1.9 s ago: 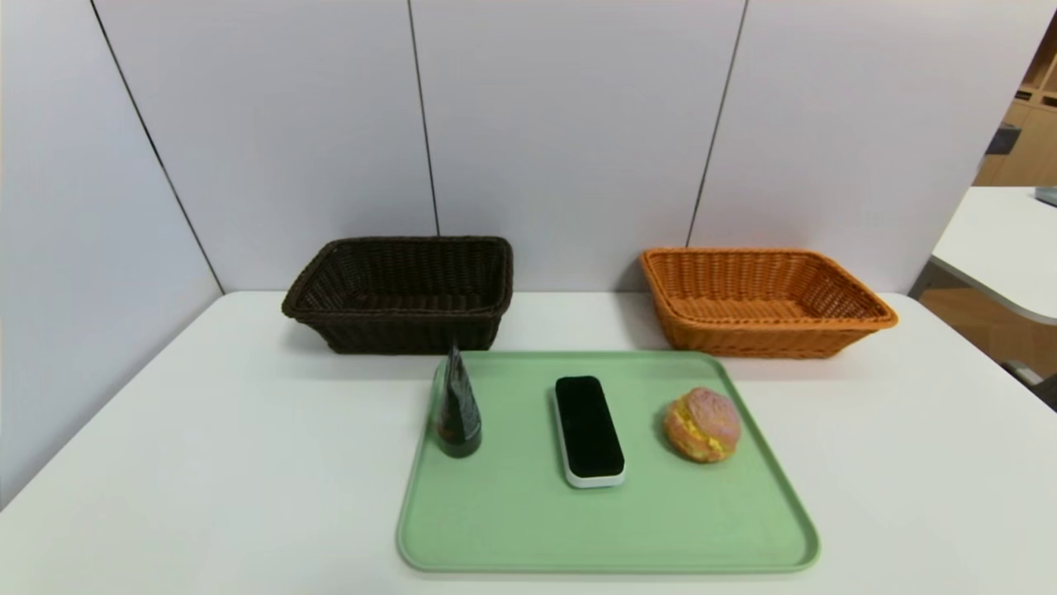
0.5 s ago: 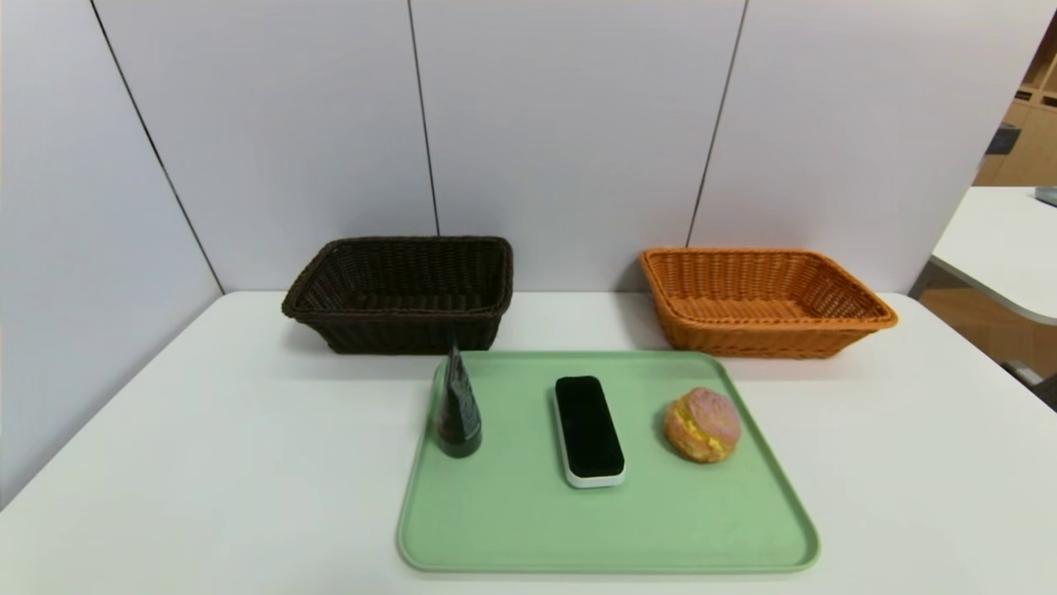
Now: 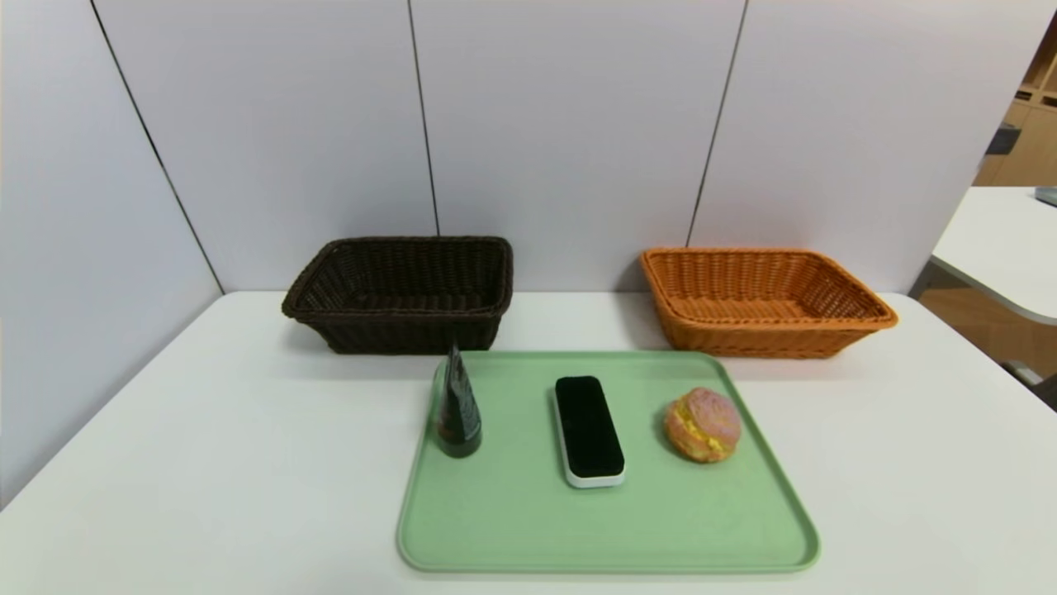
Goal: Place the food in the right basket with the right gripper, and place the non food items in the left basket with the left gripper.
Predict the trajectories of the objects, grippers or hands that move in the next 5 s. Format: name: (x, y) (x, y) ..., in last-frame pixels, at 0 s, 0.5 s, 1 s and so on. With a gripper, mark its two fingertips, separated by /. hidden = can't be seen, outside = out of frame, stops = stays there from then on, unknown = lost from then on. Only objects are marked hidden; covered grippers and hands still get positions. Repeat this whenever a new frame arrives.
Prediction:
robot's left gripper: outside outside (104, 527)/outside (254, 468)/(324, 548) (336, 407)/(408, 470) (385, 426)/(459, 483) (411, 413)/(490, 454) (412, 399)/(494, 425) (416, 399)/(497, 421) (420, 395)/(500, 414) (423, 393)/(503, 412)

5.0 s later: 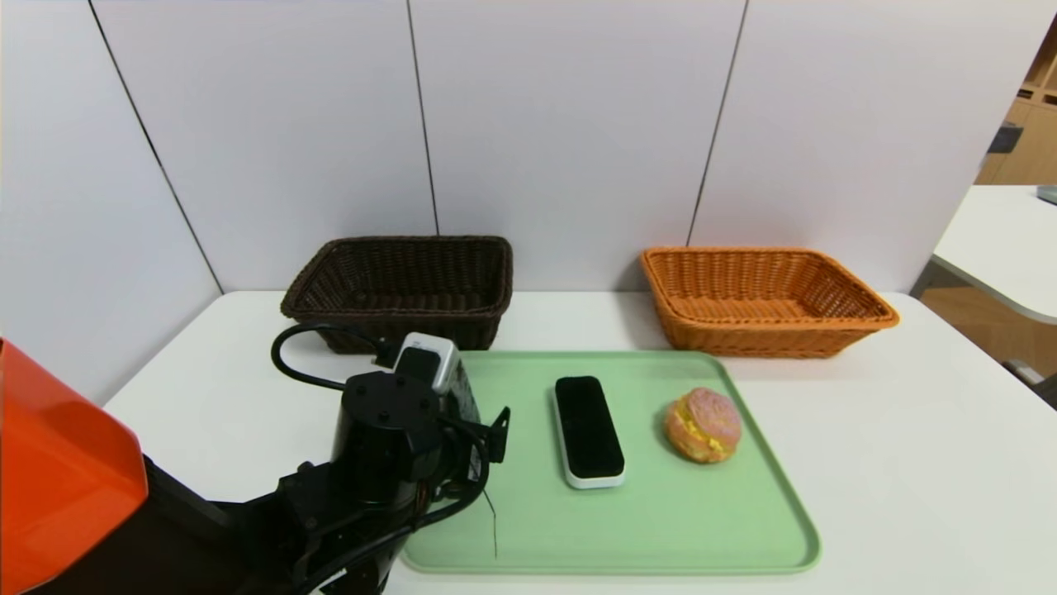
dark squeeze tube: (457, 408) (457, 408) (456, 402) (455, 393) (453, 384) (433, 335) (407, 272) (393, 236) hidden hidden hidden
robot's left gripper: (423, 393)/(503, 412) (425, 392)/(504, 410) (440, 395)/(488, 406) (455, 397)/(472, 400) (452, 385)/(469, 389) (428, 311)/(446, 313) (371, 219)/(389, 221) (390, 236)/(405, 238) (393, 262)/(406, 264) (383, 269)/(418, 273) (362, 236)/(419, 242)

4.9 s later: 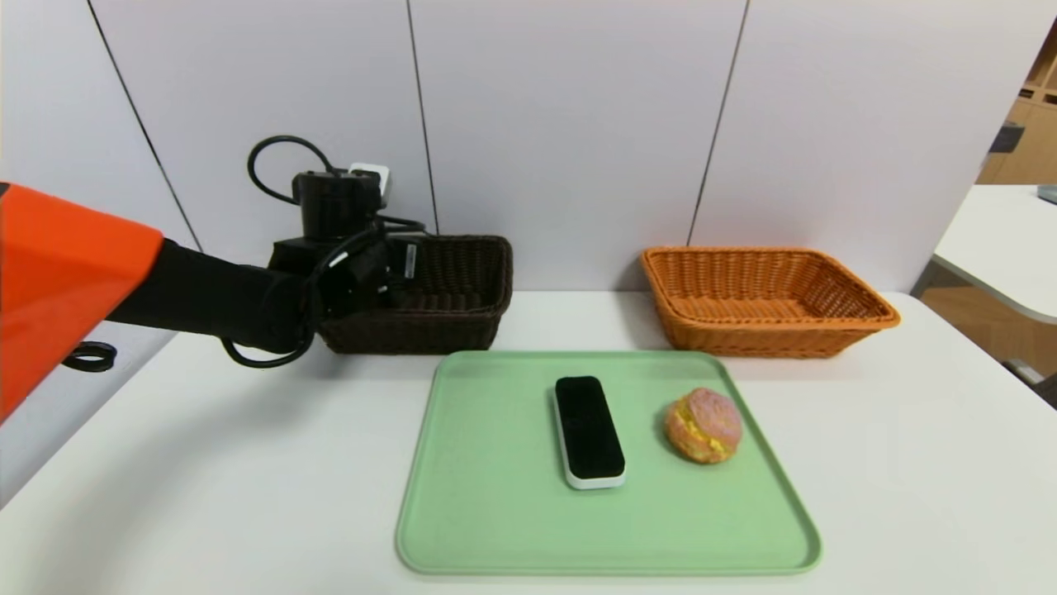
robot's left gripper: (365, 243)/(420, 249) (365, 216)/(435, 227) (439, 269)/(519, 301) (528, 326)/(614, 377) (557, 355)/(647, 383) (538, 380)/(623, 390) (535, 390)/(618, 403) (535, 399)/(617, 410) (536, 407)/(617, 419) stops

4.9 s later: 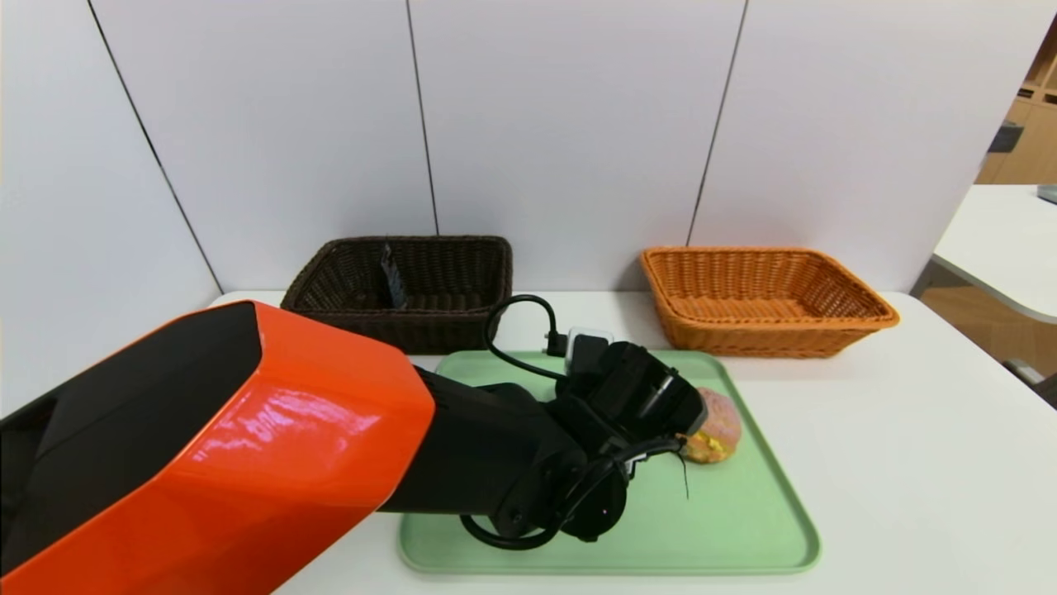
robot's left gripper: (539, 414)/(619, 427) (539, 413)/(618, 426) (554, 417)/(602, 425) (555, 416)/(600, 424) (539, 384)/(585, 389) (466, 301)/(511, 305) (419, 258)/(461, 262) (439, 259)/(477, 262) (430, 260)/(471, 262) (419, 260)/(474, 264) (368, 242)/(440, 250)

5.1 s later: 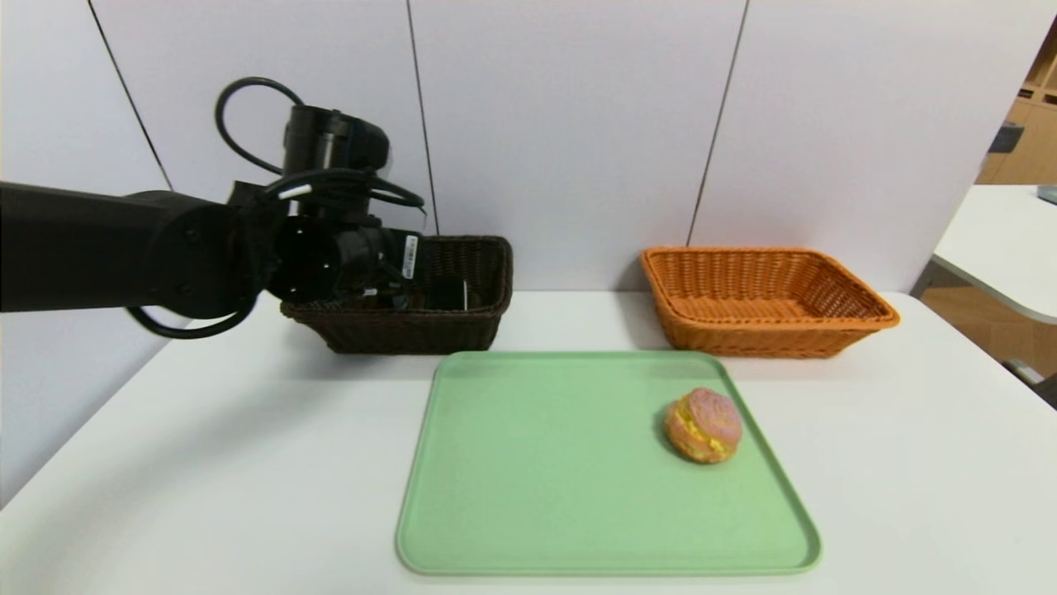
robot's left gripper: (343, 245)/(422, 254) (182, 247)/(292, 263) outside/(128, 351) outside/(53, 530) outside/(57, 566) outside outside outside stops

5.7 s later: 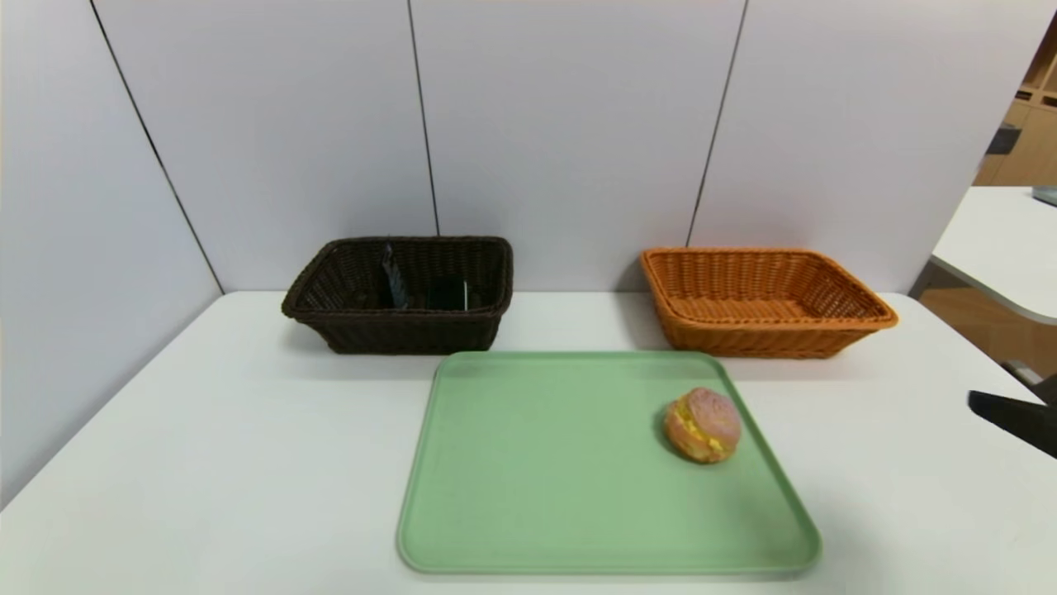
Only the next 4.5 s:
bun with yellow filling: (702, 425) (702, 425) (702, 425) (702, 425) (702, 425) (703, 425) (707, 372) (725, 305) (750, 259) (749, 288)
robot's right gripper: (956, 407)/(1051, 379) (770, 402)/(844, 373) (691, 423)/(762, 399) (675, 442)/(742, 418) (671, 451)/(738, 428) (688, 445)/(723, 433) (693, 405)/(723, 395) (722, 267)/(755, 265) (740, 257)/(770, 257) (736, 295)/(770, 296)

